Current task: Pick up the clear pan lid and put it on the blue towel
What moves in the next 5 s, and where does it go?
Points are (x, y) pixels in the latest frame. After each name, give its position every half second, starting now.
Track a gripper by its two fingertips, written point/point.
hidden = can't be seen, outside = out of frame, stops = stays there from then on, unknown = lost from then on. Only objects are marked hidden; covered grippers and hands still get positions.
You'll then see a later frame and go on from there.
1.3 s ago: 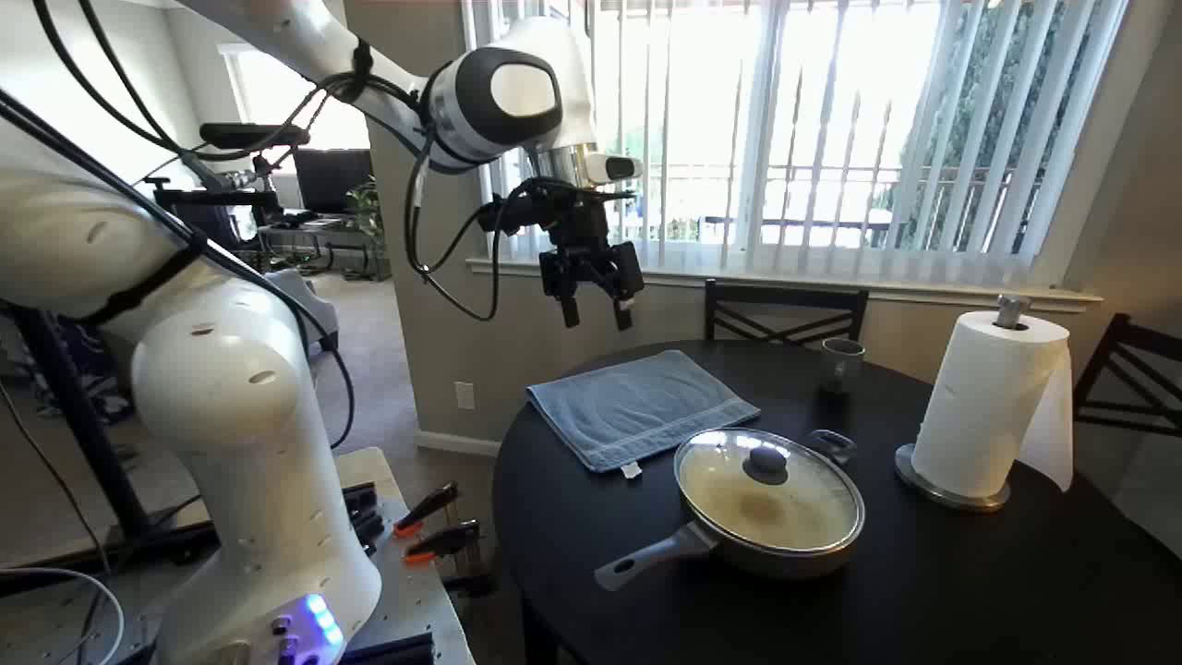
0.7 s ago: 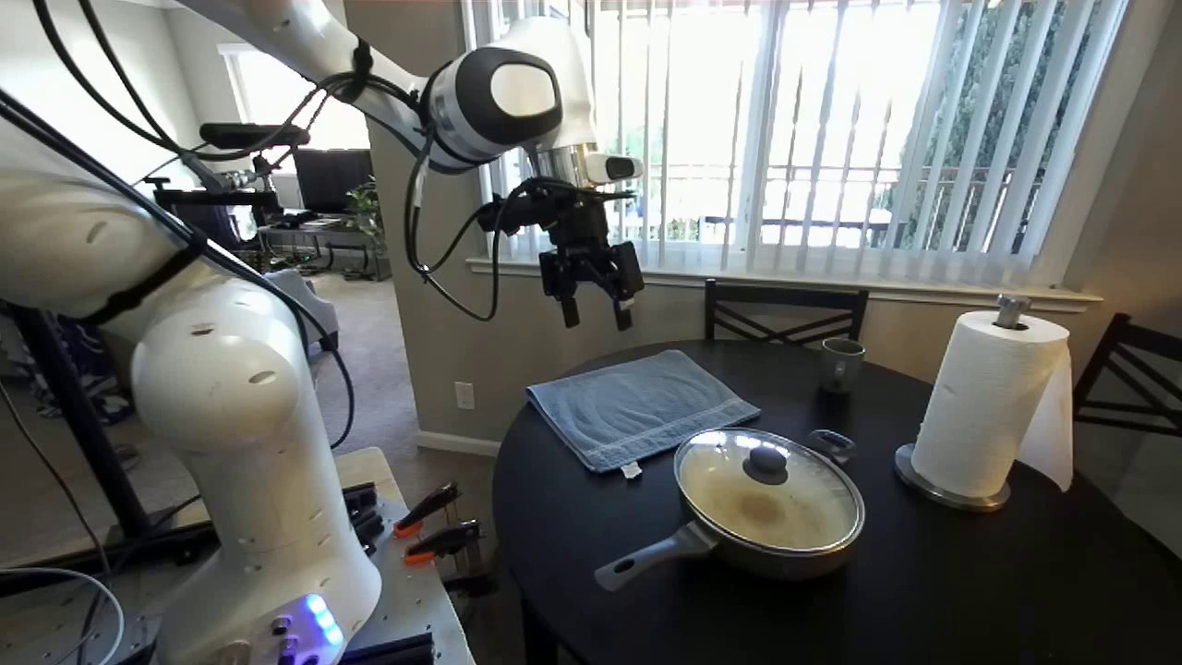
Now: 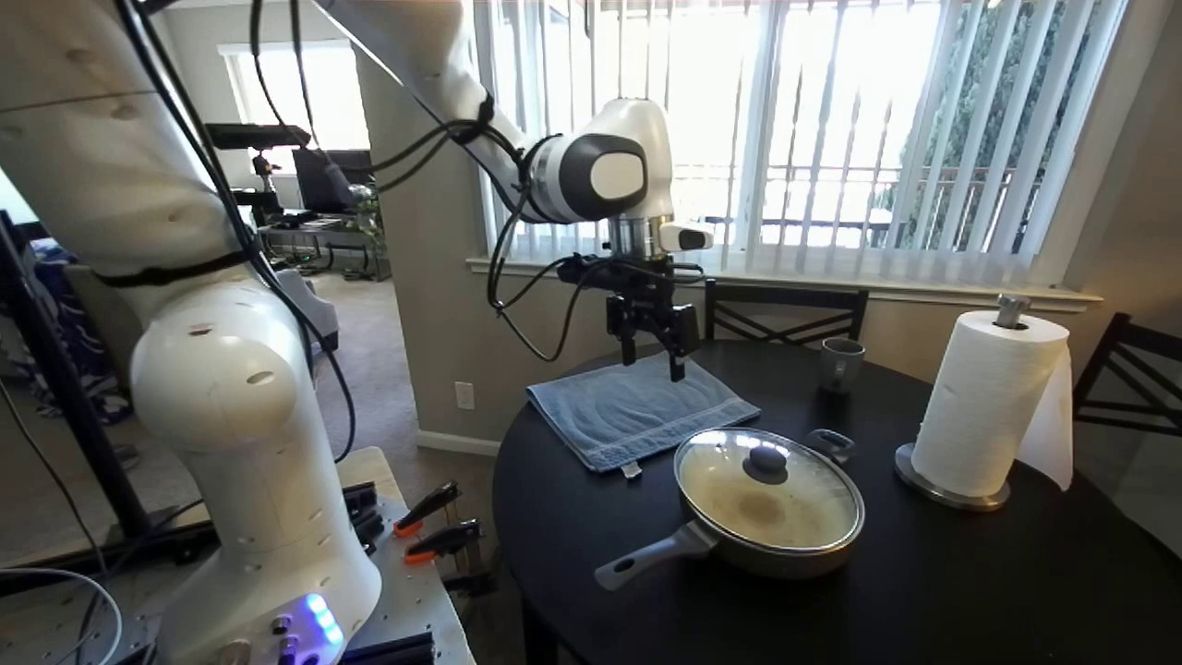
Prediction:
gripper: (675, 379)/(631, 365) (713, 427)/(677, 403) (736, 454)/(710, 420) (750, 448)/(723, 416) (751, 460)/(728, 428) (769, 478)/(747, 444) (758, 481)/(742, 445) (758, 480)/(746, 444) (764, 471)/(753, 439) (769, 483)/(760, 450) (769, 491)/(763, 457)

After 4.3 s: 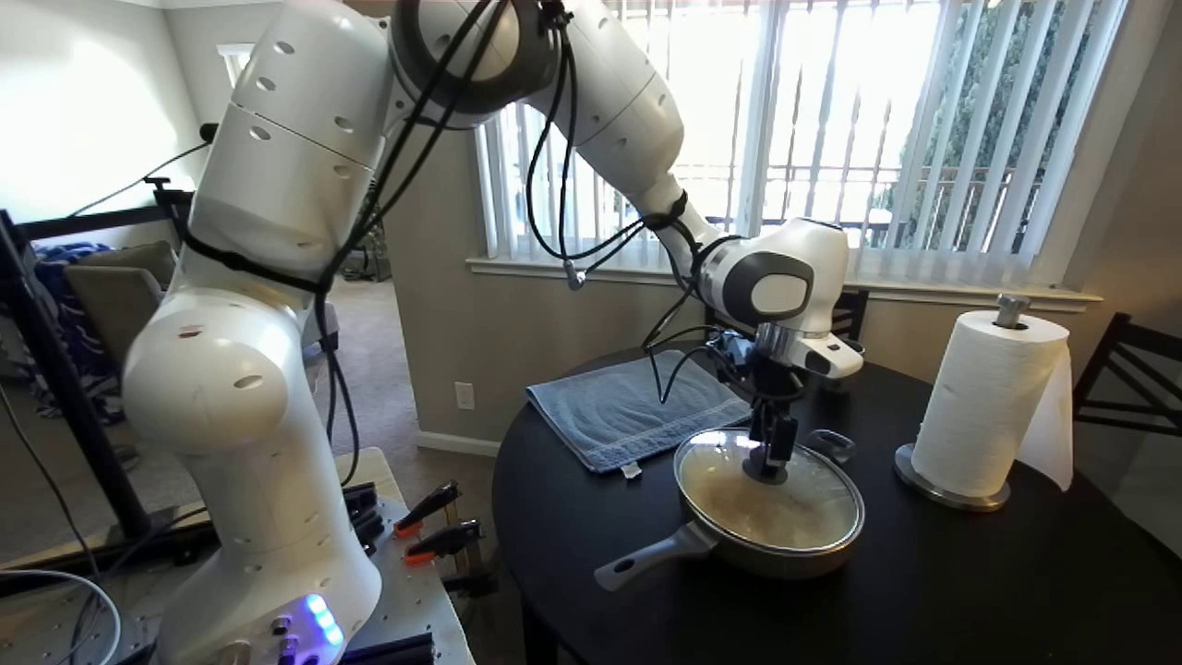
clear glass pan lid: (768, 490) (770, 490) (772, 491) (774, 493) (769, 475) (744, 426) (683, 384) (619, 363) (606, 384) (618, 395) (625, 405)
gripper: (767, 476)/(757, 444) (770, 490)/(763, 457) (769, 486)/(765, 458) (771, 482)/(768, 461) (771, 468)/(766, 448) (756, 419)/(745, 403) (680, 358)/(665, 349) (627, 349)/(609, 343) (613, 373)/(596, 367) (627, 385)/(612, 378) (641, 376)/(621, 366)

